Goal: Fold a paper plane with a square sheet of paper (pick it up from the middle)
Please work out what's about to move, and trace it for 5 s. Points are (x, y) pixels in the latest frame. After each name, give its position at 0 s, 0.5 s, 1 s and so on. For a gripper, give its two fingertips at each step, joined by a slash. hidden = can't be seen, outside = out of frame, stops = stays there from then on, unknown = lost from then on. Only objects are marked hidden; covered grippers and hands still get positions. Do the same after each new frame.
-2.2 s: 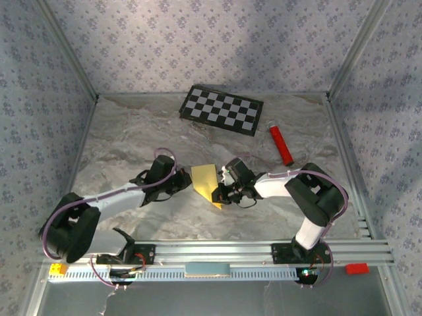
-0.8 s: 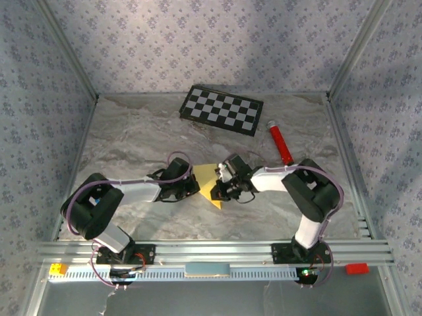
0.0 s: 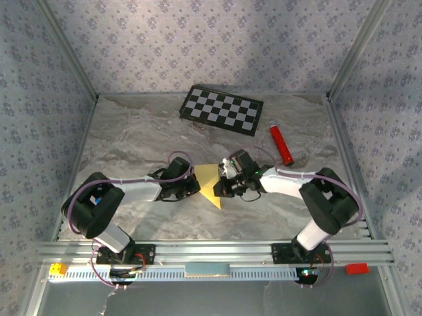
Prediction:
robot's left gripper: (198, 189)/(198, 189) (197, 187)/(199, 186) (206, 188)/(206, 188) (196, 182)/(197, 181) (190, 174)/(192, 173) (187, 180)/(191, 178) (189, 183)/(194, 181) (192, 182)/(198, 177) (196, 179)/(202, 175) (200, 175)/(203, 173) (196, 172)/(196, 172)
robot's right gripper: (213, 195)/(213, 195) (215, 200)/(215, 200) (215, 200)/(215, 200) (215, 200)/(215, 200) (217, 198)/(218, 198) (219, 185)/(223, 185) (217, 188)/(218, 188) (217, 185)/(217, 186) (217, 185)/(218, 185) (218, 184)/(219, 184) (223, 182)/(228, 182)

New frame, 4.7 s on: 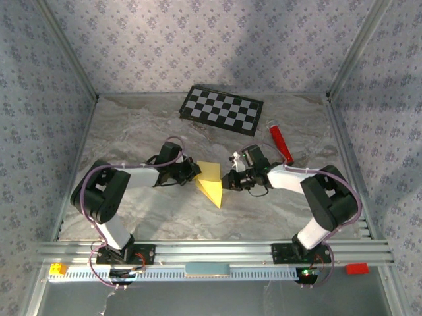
yellow folded paper: (210, 180) (204, 182) (199, 182) (198, 182) (198, 182) (198, 182) (198, 183) (198, 182) (199, 179) stops
robot's left gripper: (201, 173)/(201, 173) (197, 171)/(197, 171) (195, 171)/(195, 171) (194, 171)/(194, 171) (194, 172)/(194, 172) (193, 173)/(193, 173) (193, 174)/(194, 172) (184, 177)/(192, 169) (182, 176)/(187, 171) (187, 177)/(189, 175) (194, 175)/(194, 174)
robot's right gripper: (220, 186)/(221, 186) (215, 191)/(220, 188) (207, 196)/(212, 190) (206, 194)/(210, 189) (206, 193)/(209, 190) (207, 194)/(210, 191) (207, 194)/(208, 193) (209, 193)/(209, 193) (209, 189)/(209, 189) stops

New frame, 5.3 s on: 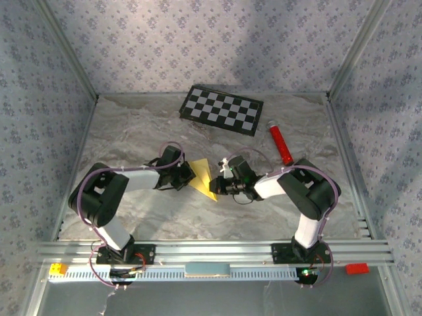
robot's left gripper: (194, 178)/(194, 178) (193, 179)/(194, 179) (192, 180)/(192, 180) (198, 172)/(199, 172) (204, 174)/(204, 173) stops
robot's right gripper: (208, 188)/(209, 188) (209, 189)/(209, 189) (209, 189)/(209, 189) (209, 189)/(209, 189) (209, 189)/(209, 189) (209, 189)/(209, 189) (209, 189)/(209, 189) (209, 189)/(209, 189) (209, 190)/(211, 191) (212, 193)/(213, 193) (213, 195)/(215, 196)

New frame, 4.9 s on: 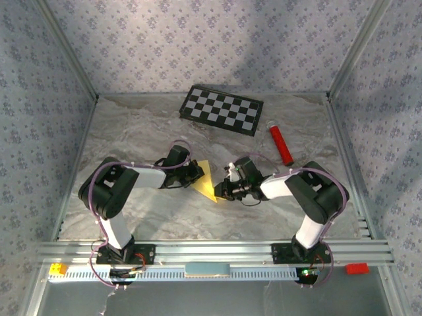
robot's right gripper: (213, 195)/(215, 196) (214, 197)/(215, 197) (215, 198)/(216, 198) (217, 201)/(219, 201) (219, 201)/(221, 201) (206, 191)/(206, 191) (210, 198)/(210, 198) (214, 202)/(215, 202) (213, 194)/(214, 194) (207, 187)/(207, 187) (209, 190)/(210, 191)

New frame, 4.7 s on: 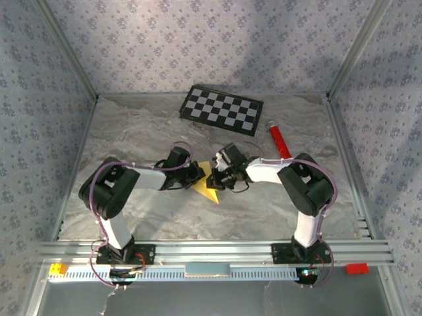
robot's left gripper: (204, 176)/(204, 176) (204, 175)/(204, 175) (207, 178)/(208, 178) (204, 176)/(205, 176) (198, 169)/(199, 168) (192, 161)/(192, 161) (195, 153)/(197, 152) (205, 174)/(206, 174) stops

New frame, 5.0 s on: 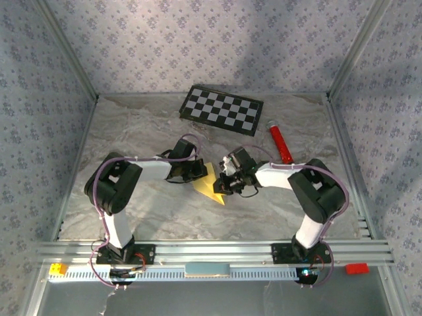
robot's right gripper: (213, 192)/(214, 192) (215, 197)/(216, 197) (221, 203)/(221, 203) (224, 204)/(226, 205) (223, 202)/(227, 204) (220, 201)/(223, 203) (219, 197)/(223, 199) (218, 197)/(221, 198) (218, 198)/(218, 198) (222, 198)/(222, 198) (225, 197)/(230, 198)

